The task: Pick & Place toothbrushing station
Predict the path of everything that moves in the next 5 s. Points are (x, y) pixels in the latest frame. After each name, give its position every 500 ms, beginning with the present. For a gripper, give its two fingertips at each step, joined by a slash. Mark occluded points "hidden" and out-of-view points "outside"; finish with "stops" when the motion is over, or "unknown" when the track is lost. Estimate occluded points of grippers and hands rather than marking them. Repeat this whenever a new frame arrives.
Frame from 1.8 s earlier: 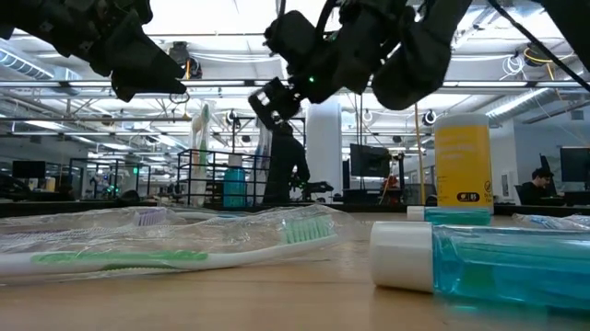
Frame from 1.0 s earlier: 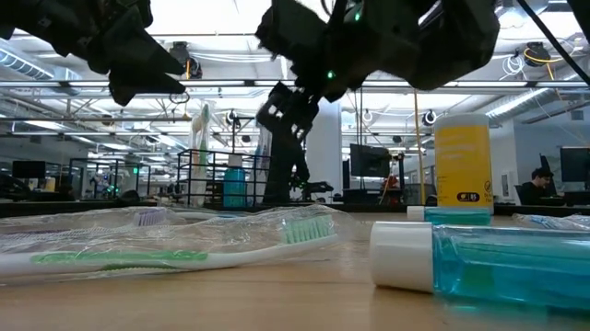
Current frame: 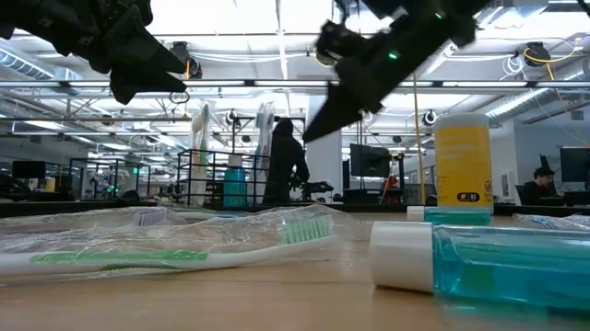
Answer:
wrapped purple toothbrush: (85, 223) (85, 223) (85, 223) (85, 223) (85, 223) (87, 223) (110, 183) (134, 143) (158, 103) (175, 111) (205, 99)
robot's left gripper: (188, 87)/(187, 69) (187, 103)/(184, 80) (124, 177)/(131, 166) (123, 215)/(132, 212) (135, 239)/(144, 243) (141, 234)/(146, 235) (184, 111)/(185, 109) (184, 12)/(187, 10) (172, 58)/(174, 57) (184, 76)/(187, 75) (220, 54)/(223, 54)
robot's right gripper: (308, 142)/(314, 139) (344, 130)/(346, 138) (349, 129)/(350, 137) (349, 129)/(350, 137) (349, 131)/(350, 140) (350, 133)/(351, 141) (350, 133)/(351, 142) (350, 134)/(351, 143) (349, 132)/(350, 140) (346, 128)/(348, 135) (347, 129)/(349, 136)

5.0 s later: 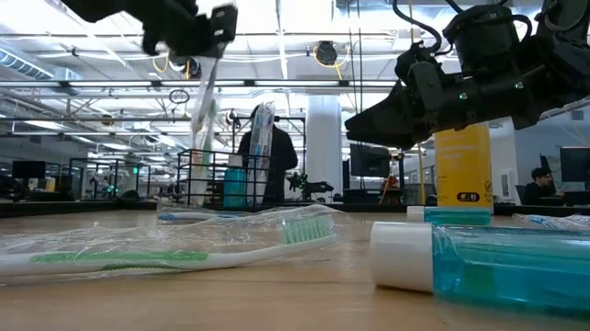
wrapped purple toothbrush: (205, 99) (200, 107) (193, 124) (190, 143) (190, 151) stops
robot's left gripper: (220, 54)/(223, 54) (216, 57)/(219, 57) (202, 85)/(204, 84) (199, 106)/(201, 106) (205, 122)/(207, 122) (204, 126)/(206, 126) (201, 127)/(209, 127) (192, 100)/(205, 98) (202, 49)/(207, 38) (203, 56)/(208, 43) (203, 63)/(208, 50)
robot's right gripper: (347, 129)/(349, 136) (349, 138)/(351, 144) (349, 136)/(350, 141) (349, 136)/(350, 141) (349, 136)/(350, 141) (348, 136)/(350, 141) (349, 136)/(350, 141) (349, 137)/(351, 143) (347, 126)/(348, 135) (400, 148)/(399, 150) (460, 206)/(456, 199)

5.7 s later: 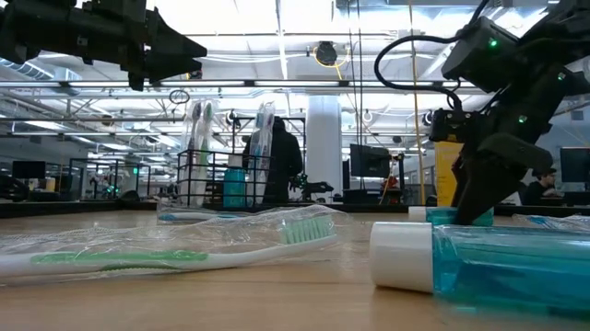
small blue mouthwash bottle: (451, 216) (372, 134) (323, 89) (306, 100) (303, 101) (302, 101) (298, 99) (273, 88) (244, 93) (224, 124) (213, 142)
robot's left gripper: (203, 63)/(208, 50) (207, 31)/(205, 8) outside (276, 60)/(286, 46) (286, 90)/(298, 77) (287, 90)/(296, 81) (288, 89)/(296, 81) (263, 69)/(269, 63) (240, 76)/(246, 73) (220, 112)/(227, 111) (215, 122)/(221, 122)
robot's right gripper: (475, 235)/(469, 230) (372, 141)/(370, 141) (314, 69)/(318, 68) (301, 113)/(306, 105) (302, 113)/(307, 105) (302, 112)/(306, 104) (302, 112)/(307, 104) (301, 116)/(309, 107) (302, 123)/(310, 115) stops

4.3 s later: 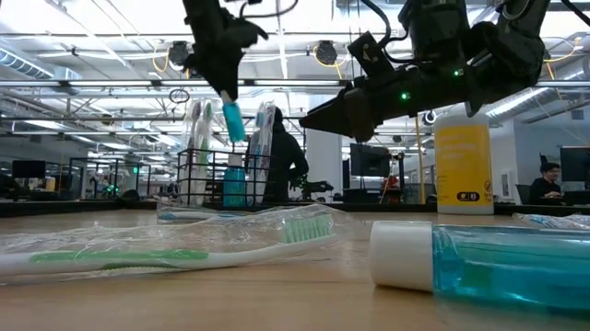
small blue mouthwash bottle: (232, 117) (212, 136) (214, 150) (211, 163) (221, 162) (230, 165) (226, 171) (225, 174) (228, 173) (226, 177) (223, 180)
robot's left gripper: (229, 101)/(235, 100) (211, 120)/(217, 120) (210, 134)/(217, 134) (202, 146)/(208, 147) (218, 145)/(223, 146) (227, 147)/(232, 146) (225, 160)/(231, 160) (224, 163)/(230, 163) (226, 162)/(231, 162) (231, 156)/(235, 156) (230, 155)/(236, 155)

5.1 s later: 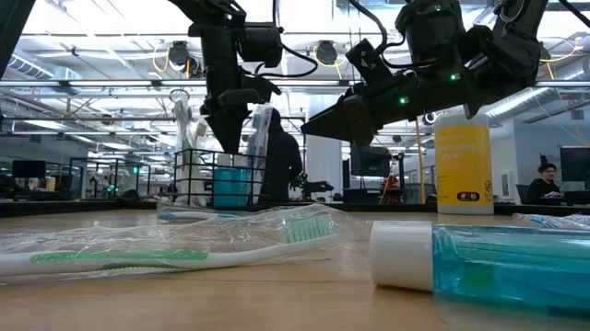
wrapped blue toothbrush: (224, 215) (224, 215) (224, 215) (224, 215) (224, 215) (224, 215) (224, 215) (224, 215) (235, 209) (254, 199) (273, 189)
robot's left gripper: (230, 155)/(236, 155) (231, 130)/(237, 129) (201, 63)/(202, 54) (176, 64)/(172, 55) (187, 108)/(177, 98) (183, 117)/(172, 109) stops
robot's right gripper: (305, 132)/(312, 123) (305, 132)/(312, 123) (306, 137)/(313, 128) (305, 134)/(314, 131) (302, 130)/(312, 135) (320, 169)/(326, 177) (321, 183)/(331, 194) (305, 210)/(316, 222) (307, 218)/(312, 223) (310, 222)/(310, 222) (322, 182)/(322, 182)

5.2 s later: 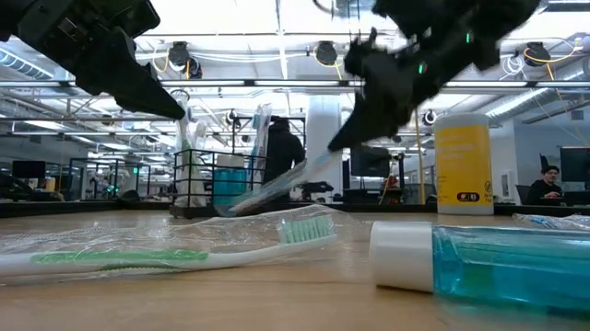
wrapped blue toothbrush: (280, 185) (303, 148) (377, 215) (388, 216) (394, 216) (397, 216) (397, 216) (397, 216) (322, 129) (264, 66) (278, 104)
robot's left gripper: (186, 115)/(177, 106) (191, 117)/(184, 108) (191, 117)/(184, 109) (191, 118)/(183, 109) (191, 117)/(183, 109) (191, 117)/(185, 108) (191, 117)/(185, 107) (191, 117)/(185, 107) (188, 111)/(180, 101) (161, 94)/(152, 81) (158, 105)/(150, 94)
robot's right gripper: (333, 152)/(333, 152) (307, 56)/(307, 56) (293, 38)/(293, 38) (366, 158)/(365, 154) (423, 208)/(415, 198) (430, 186)/(423, 181) (452, 216)/(442, 208) (447, 215)/(444, 213) (366, 101)/(366, 102) (303, 37)/(303, 35) (276, 48)/(276, 48)

